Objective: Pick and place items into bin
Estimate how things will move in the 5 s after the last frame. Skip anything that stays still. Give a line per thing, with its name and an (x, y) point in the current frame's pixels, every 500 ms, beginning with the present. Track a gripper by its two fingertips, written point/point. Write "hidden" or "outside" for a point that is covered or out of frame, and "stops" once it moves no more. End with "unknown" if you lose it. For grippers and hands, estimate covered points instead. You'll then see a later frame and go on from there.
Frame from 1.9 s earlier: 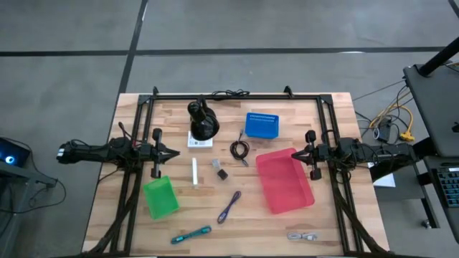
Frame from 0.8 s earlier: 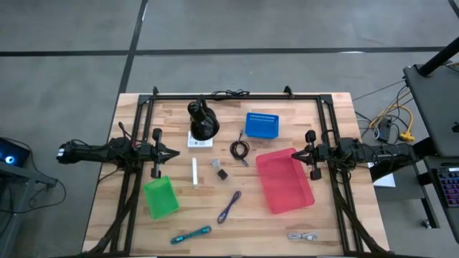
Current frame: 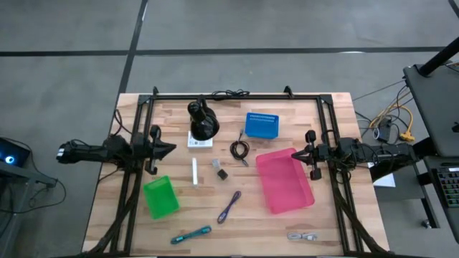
robot's left gripper: (178, 148)/(178, 148) (177, 147)/(177, 147) (178, 147)/(178, 147) (170, 141)/(170, 141) (169, 138)/(169, 138) (179, 132)/(180, 139) (184, 134)/(185, 142) (188, 138)/(190, 147) stops
robot's right gripper: (290, 156)/(290, 156) (290, 156)/(290, 156) (291, 155)/(291, 155) (297, 149)/(297, 149) (297, 144)/(297, 142) (293, 141)/(294, 131) (286, 137)/(289, 126) (270, 141)/(272, 130) (259, 143)/(260, 132) (248, 148)/(247, 137) (242, 154)/(240, 144)

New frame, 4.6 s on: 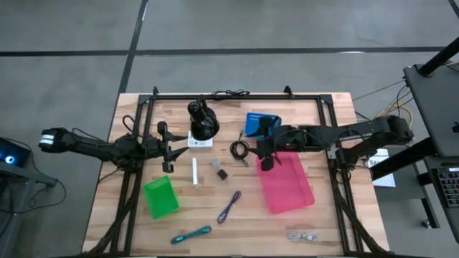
robot's right gripper: (245, 148)/(245, 138) (241, 154)/(240, 145) (240, 158)/(238, 149) (240, 159)/(239, 150) (241, 157)/(239, 149) (241, 160)/(240, 152) (242, 159)/(240, 151) (242, 159)/(241, 151) (242, 157)/(241, 152) stops

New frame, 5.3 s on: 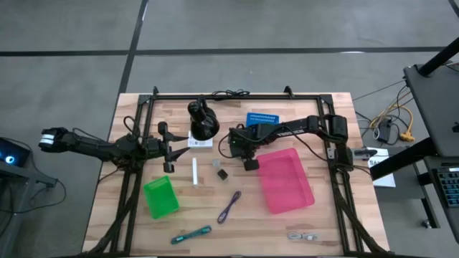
coiled black cable: hidden (240, 148) (239, 145) (239, 143) (239, 140) (240, 139) (242, 137) (245, 136) (251, 139) (259, 144) (265, 149)
robot's right gripper: (242, 155)/(242, 155) (241, 154)/(241, 154) (240, 151)/(240, 151) (240, 150)/(240, 150) (241, 148)/(241, 148) (243, 146)/(243, 146) (244, 145)/(244, 145) (248, 144)/(248, 144) (254, 146)/(254, 146) (262, 149)/(262, 149) (266, 153)/(266, 153)

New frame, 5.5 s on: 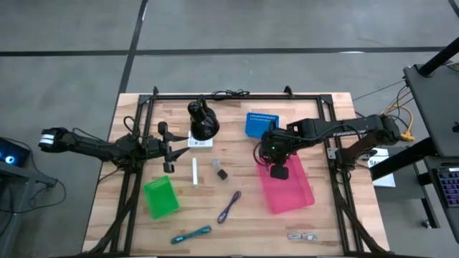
coiled black cable: (270, 155) hidden hidden hidden hidden hidden hidden hidden hidden hidden (278, 172)
robot's right gripper: (269, 161)/(269, 161) (272, 169)/(272, 169) (277, 171)/(277, 171) (273, 168)/(273, 168) (274, 169)/(274, 169) (271, 170)/(271, 170) (272, 170)/(272, 170) (274, 169)/(274, 169) (273, 169)/(273, 169) (271, 171)/(273, 168) (265, 171)/(267, 167)

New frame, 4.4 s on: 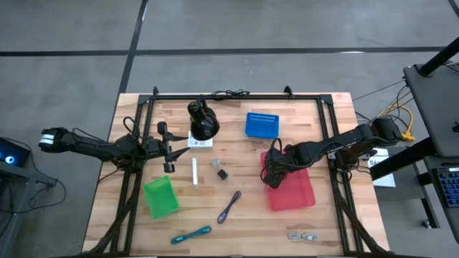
robot's right gripper: (272, 170)/(273, 168) (266, 170)/(268, 167) (266, 185)/(267, 180) (268, 206)/(267, 198) (280, 222)/(278, 214) (290, 230)/(287, 222) (302, 241)/(299, 233) (297, 251)/(296, 244) (295, 245)/(295, 240) (294, 243)/(294, 239) (294, 240)/(294, 236)

